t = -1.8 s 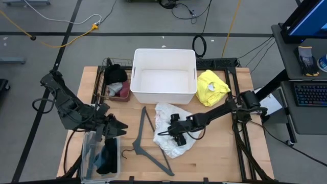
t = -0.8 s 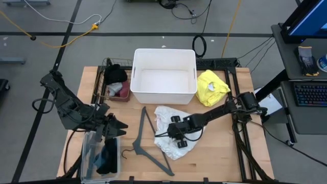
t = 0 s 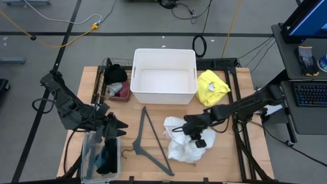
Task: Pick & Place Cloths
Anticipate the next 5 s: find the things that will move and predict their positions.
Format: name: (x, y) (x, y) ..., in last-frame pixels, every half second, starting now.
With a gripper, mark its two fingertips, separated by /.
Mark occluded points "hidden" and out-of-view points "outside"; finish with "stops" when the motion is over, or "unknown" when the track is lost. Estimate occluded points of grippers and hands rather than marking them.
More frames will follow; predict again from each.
white cloth: (189, 139) (183, 136) (182, 112) (179, 80) (172, 68) (166, 68) (161, 69) (162, 76) (164, 80) stops
robot's right gripper: (186, 140)/(185, 138) (188, 135)/(187, 133) (195, 112)/(193, 109) (199, 80)/(199, 76) (179, 63)/(180, 59) (168, 52)/(169, 49) (162, 62)/(162, 60) (160, 71)/(160, 69) (166, 75)/(167, 73) (167, 77)/(168, 75) (167, 79)/(169, 74)

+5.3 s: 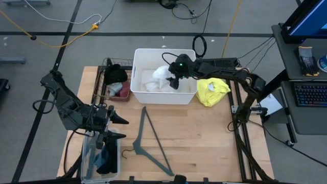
yellow cloth: (211, 88) (211, 88) (211, 88) (211, 88) (211, 88) (211, 88) (211, 88) (211, 89) (211, 89) (213, 91) (213, 82)
robot's right gripper: (166, 79)/(169, 71) (175, 73)/(179, 61) (200, 83)/(204, 73) (210, 92)/(215, 83) (214, 101)/(218, 92) (211, 101)/(215, 92) (205, 94)/(210, 87) (204, 98)/(210, 92) (211, 102)/(214, 100) (212, 98)/(213, 98) (214, 89)/(215, 89)

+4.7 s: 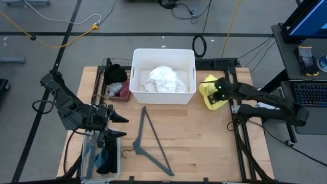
yellow cloth: (214, 92) (213, 75) (221, 48) (194, 49) (179, 58) (168, 65) (166, 67) (165, 67) (164, 69) (160, 74) (154, 77)
robot's left gripper: (129, 122)/(127, 134) (129, 122)/(127, 134) (129, 122)/(127, 134) (129, 114)/(129, 126) (127, 110)/(129, 122) (125, 106)/(128, 117) (125, 106)/(129, 118) (125, 105)/(128, 115) (123, 100)/(125, 110) (122, 99)/(122, 108) (122, 100)/(123, 109)
robot's right gripper: (214, 96)/(214, 96) (215, 80)/(216, 79) (222, 55)/(222, 55) (199, 52)/(199, 52) (179, 62)/(179, 61) (172, 67)/(172, 66) (169, 69)/(169, 68) (170, 68)/(170, 68) (167, 70)/(167, 70) (161, 78)/(162, 78) (159, 77)/(161, 76)

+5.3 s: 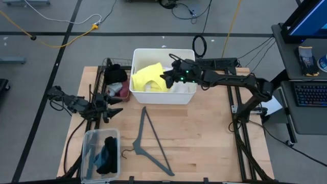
robot's left gripper: (123, 101)/(123, 109) (123, 107)/(121, 117) (123, 111)/(119, 122) (123, 111)/(119, 122) (123, 111)/(119, 122) (123, 111)/(119, 122) (127, 113)/(123, 124) stops
robot's right gripper: (160, 76)/(163, 73) (169, 79)/(170, 77) (183, 88)/(183, 88) (193, 100)/(193, 100) (203, 104)/(203, 104) (209, 105)/(209, 105) (209, 105)/(209, 105) (205, 108)/(205, 108) stops

